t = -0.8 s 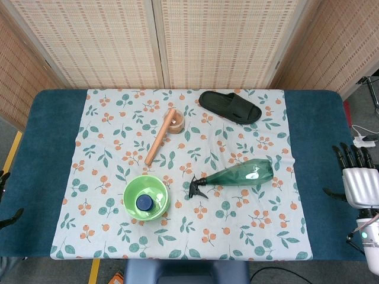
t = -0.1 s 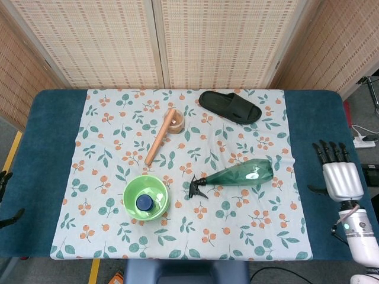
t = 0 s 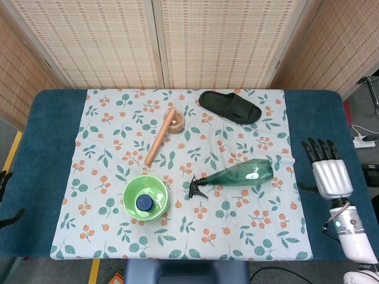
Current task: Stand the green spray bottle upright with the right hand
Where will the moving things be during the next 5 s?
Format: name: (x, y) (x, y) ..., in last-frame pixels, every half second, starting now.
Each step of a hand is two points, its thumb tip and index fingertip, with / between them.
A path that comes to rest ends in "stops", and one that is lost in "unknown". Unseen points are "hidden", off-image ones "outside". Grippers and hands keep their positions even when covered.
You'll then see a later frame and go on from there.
green spray bottle: (238, 176) (238, 176) (238, 176) (238, 176) (235, 178) (227, 172) (227, 162) (232, 167) (230, 174) (229, 177) (228, 179)
left robot hand: (24, 209)/(12, 173) (19, 210)/(7, 174) (15, 210)/(3, 175) (14, 212)/(3, 176) (16, 213)/(4, 177) (16, 213)/(6, 178) (22, 212)/(12, 176) (25, 210)/(15, 174) (26, 209)/(15, 173) (27, 209)/(16, 173) (29, 210)/(19, 174)
right robot hand: (298, 185)/(302, 142) (256, 190)/(253, 155) (221, 193)/(211, 166) (213, 189)/(204, 166) (210, 184)/(204, 167) (203, 177)/(202, 160) (223, 158)/(228, 144) (233, 161)/(239, 147) (227, 170)/(234, 154) (225, 174)/(230, 158) (223, 178)/(226, 159)

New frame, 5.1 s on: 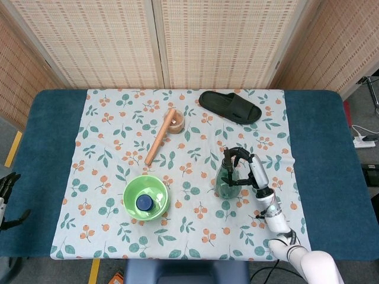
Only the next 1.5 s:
right robot hand: (222, 179)/(225, 159) (226, 181)/(226, 157) (230, 189)/(230, 148) (255, 196)/(255, 153)

